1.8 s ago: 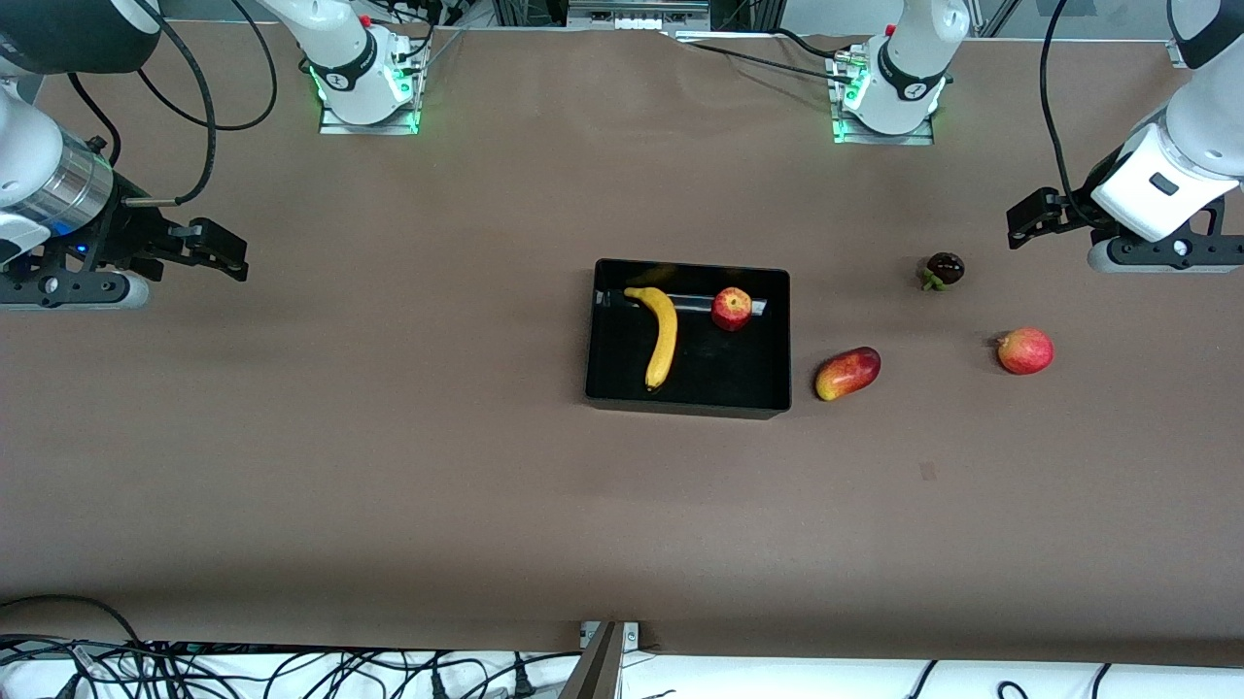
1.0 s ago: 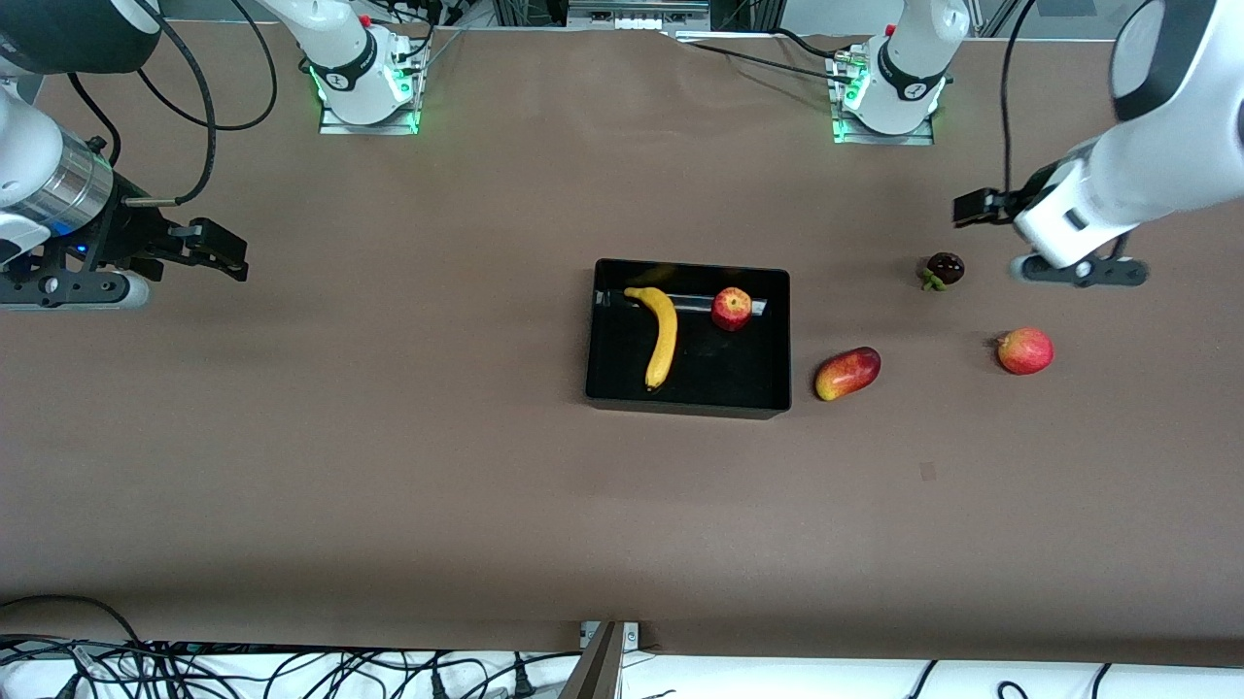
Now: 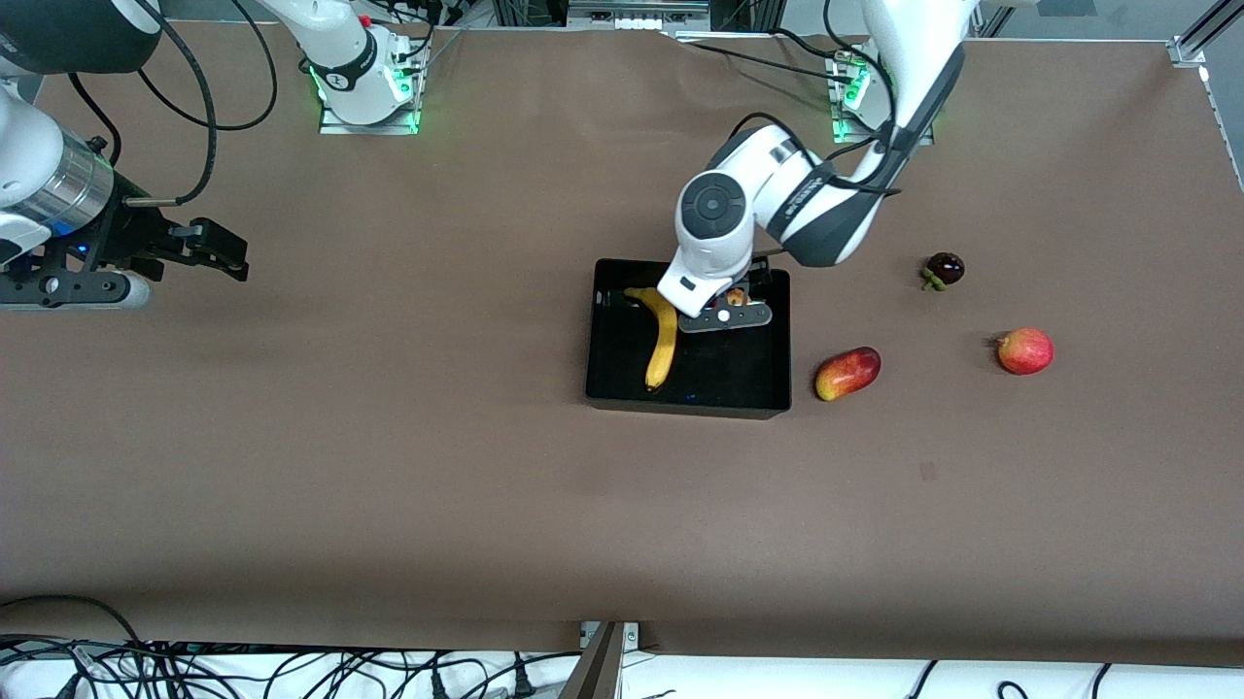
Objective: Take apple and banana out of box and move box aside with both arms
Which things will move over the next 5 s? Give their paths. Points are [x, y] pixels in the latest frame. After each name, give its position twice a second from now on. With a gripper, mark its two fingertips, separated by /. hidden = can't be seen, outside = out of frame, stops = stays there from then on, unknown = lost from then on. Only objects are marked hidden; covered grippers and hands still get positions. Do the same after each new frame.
red apple: [731, 307] hidden hidden hidden [819, 296] [867, 287] hidden [865, 284] stops
robot's left gripper: [693, 293]/[746, 286] [710, 322]/[761, 316] [709, 317]/[758, 313] [704, 320]/[741, 316] [802, 310]/[845, 315] [848, 294]/[887, 303] [844, 289]/[882, 299] [851, 282]/[905, 296] [742, 294]/[797, 311] [641, 316]/[691, 322] [637, 329]/[683, 333]
robot's right gripper: [163, 274]/[240, 274] [163, 274]/[240, 274] [163, 274]/[240, 274] [163, 274]/[240, 274] [163, 274]/[240, 274] [163, 274]/[240, 274] [169, 274]/[247, 273] [213, 285]/[286, 278] [233, 291]/[306, 281] [261, 324]/[329, 315] [262, 324]/[330, 315]

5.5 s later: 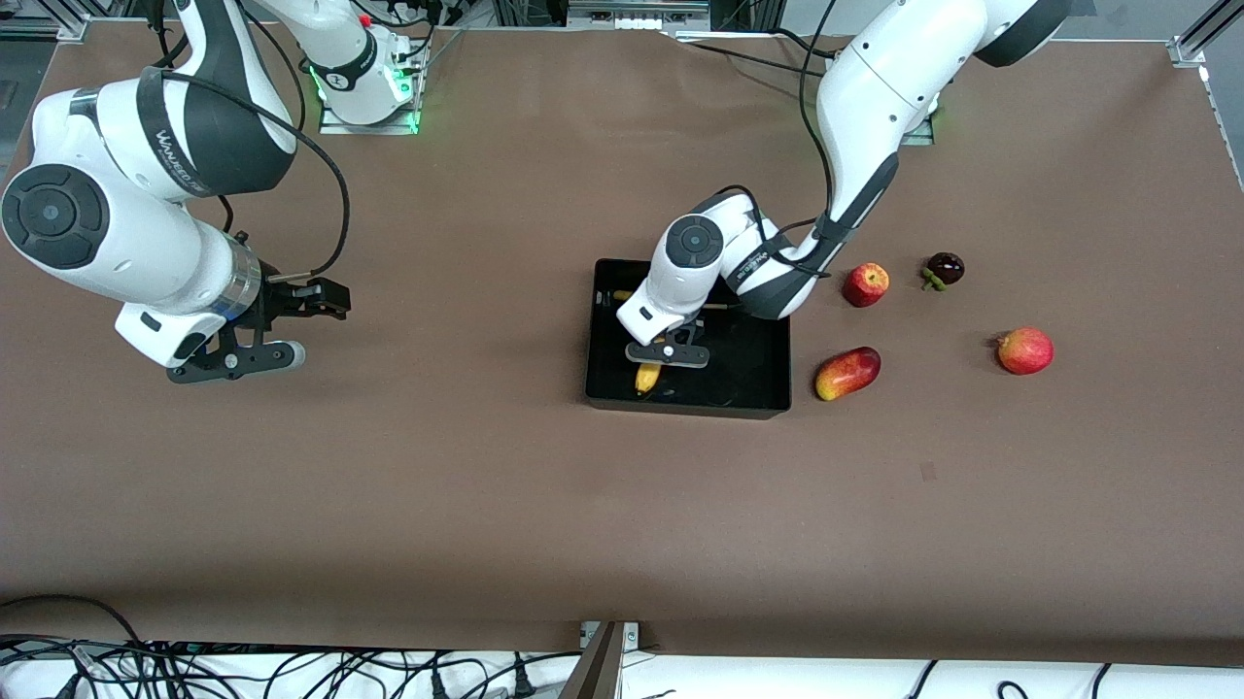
yellow banana: [651, 340] [675, 345] [791, 333] [900, 352] [948, 380] [943, 387] stops
black box: [688, 338] [690, 342] [690, 342] [690, 342] [690, 342] [687, 345] [681, 351] [562, 377] [385, 366] [352, 365] [359, 358]
robot's left gripper: [645, 340]/[663, 342] [669, 340]/[689, 340] [770, 337]/[792, 341] [907, 356]/[926, 365] [943, 393]/[960, 405] [931, 387]/[963, 409] [945, 374]/[995, 408] [989, 323]/[1054, 342] [1034, 294]/[1112, 299] [1023, 288]/[1101, 288] [1019, 285]/[1095, 284]
robot's right gripper: [270, 323]/[338, 313] [274, 323]/[342, 312] [354, 310]/[418, 302] [483, 310]/[542, 312] [554, 312]/[607, 316] [577, 322]/[609, 324] [584, 332]/[587, 332] [456, 363]/[459, 363] [276, 364]/[279, 364] [256, 354]/[259, 354] [270, 353]/[272, 352]

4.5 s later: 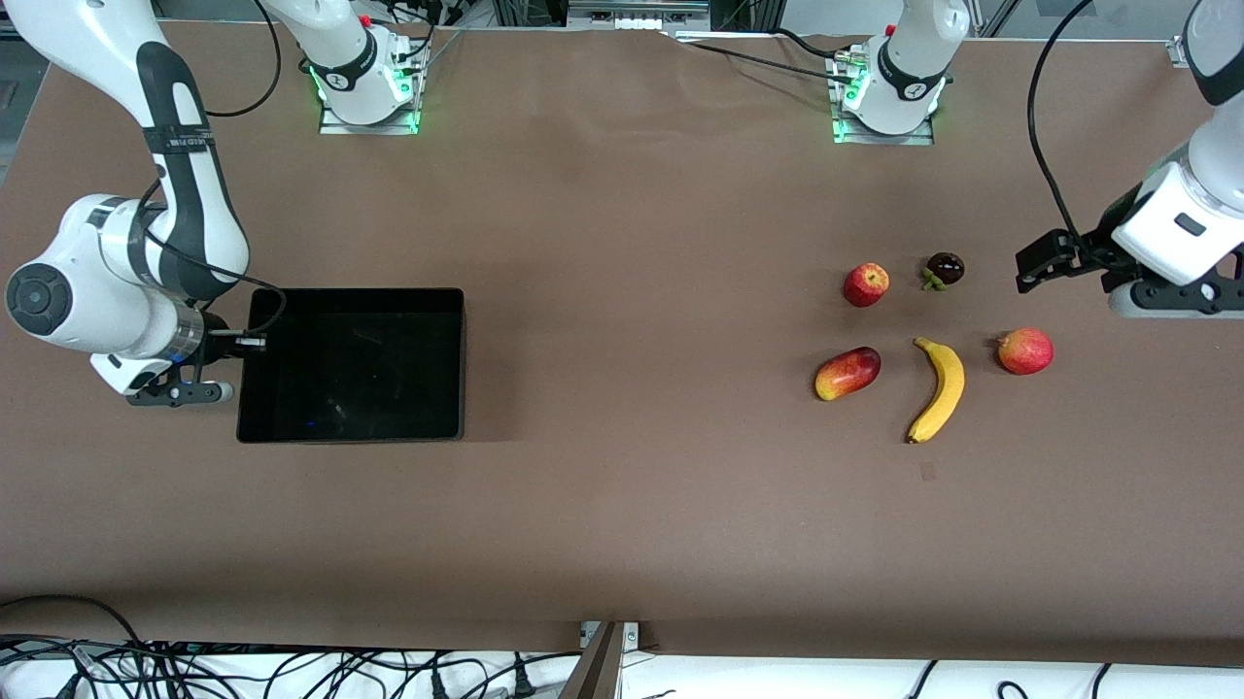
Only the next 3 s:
robot's right gripper: [256, 354]/[259, 354] [270, 353]/[272, 352] [271, 356]/[273, 355] [271, 356]/[273, 356] [262, 353]/[269, 352] [223, 365]/[273, 361] [169, 298]/[237, 286]

